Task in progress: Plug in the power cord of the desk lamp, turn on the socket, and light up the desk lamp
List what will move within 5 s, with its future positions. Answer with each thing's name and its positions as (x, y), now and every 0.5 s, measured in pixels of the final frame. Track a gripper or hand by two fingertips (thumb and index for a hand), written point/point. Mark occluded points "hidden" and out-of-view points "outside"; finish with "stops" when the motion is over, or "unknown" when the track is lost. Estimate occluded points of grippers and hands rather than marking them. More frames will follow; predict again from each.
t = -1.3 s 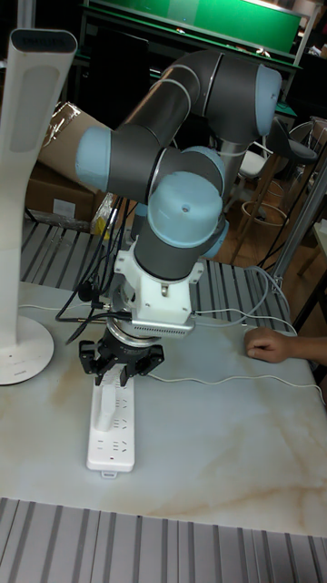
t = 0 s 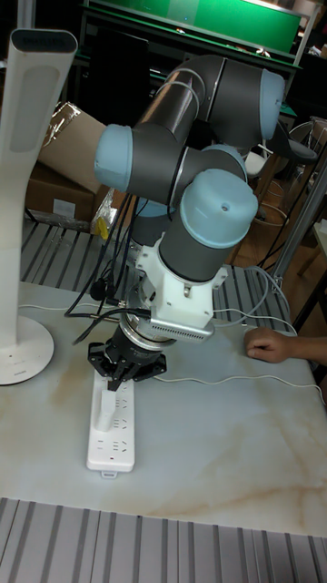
thin white power cord: (230, 378) (230, 378) (230, 378) (230, 378) (230, 390) (226, 418) (223, 427) (221, 432) stops
black two-finger gripper: (109, 390)/(113, 390) (107, 395)/(111, 395) (104, 399)/(108, 400) (101, 404)/(105, 405) (105, 395)/(110, 396) (124, 380)/(128, 380) (129, 367)/(133, 368) (130, 357)/(134, 357) (124, 358)/(128, 358) (119, 362)/(123, 362) (115, 367)/(119, 367)
human hand: (248, 353)/(248, 348) (248, 353)/(248, 348) (248, 353)/(248, 348) (248, 353)/(248, 348) (264, 383)/(260, 381) (287, 427)/(281, 427) (292, 440)/(284, 440) (293, 443)/(283, 445) (294, 445)/(283, 447) stops

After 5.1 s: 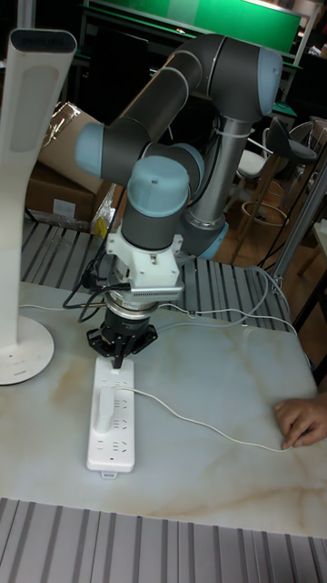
black two-finger gripper: (114, 368)/(119, 368) (114, 370)/(118, 370) (114, 372)/(118, 372) (114, 373)/(118, 373) (114, 371)/(118, 371) (114, 368)/(118, 368) (105, 365)/(109, 365) (80, 359)/(84, 360) (47, 362)/(50, 364) (13, 365)/(16, 367) (10, 357)/(13, 359)

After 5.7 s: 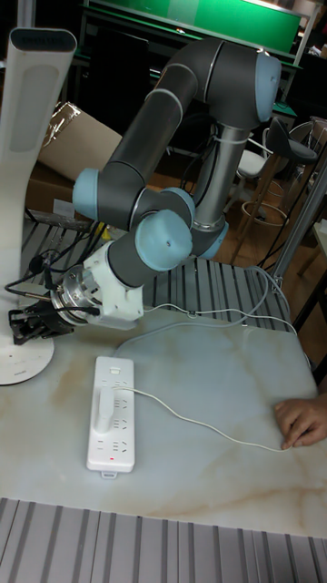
black two-finger gripper: (16, 342)/(19, 344) (16, 341)/(19, 344) (11, 348)/(13, 350) (2, 358)/(2, 361) (0, 362)/(0, 364) (0, 363)/(0, 366) (0, 364)/(0, 367) (0, 364)/(0, 367) (0, 364)/(0, 367) (0, 364)/(1, 366) (0, 364)/(3, 366)

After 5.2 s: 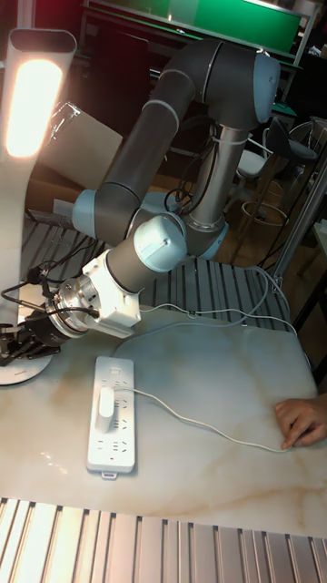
black two-finger gripper: (1, 364)/(4, 366) (10, 360)/(13, 362) (17, 358)/(21, 359) (22, 357)/(26, 359) (27, 357)/(31, 358) (32, 356)/(36, 358) (27, 357)/(31, 359) (23, 358)/(26, 360) (18, 359)/(21, 361) (26, 355)/(30, 356) (32, 353)/(36, 355)

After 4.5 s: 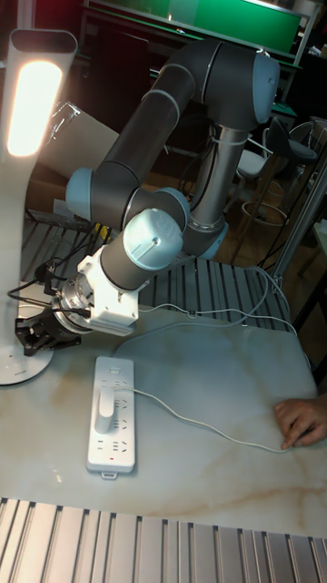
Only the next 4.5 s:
black two-finger gripper: (26, 355)/(30, 356) (32, 353)/(36, 355) (39, 351)/(43, 353) (53, 346)/(57, 347) (64, 345)/(68, 346) (76, 357)/(80, 358) (88, 370)/(92, 371) (117, 362)/(121, 363) (147, 353)/(151, 354) (170, 347)/(174, 348)

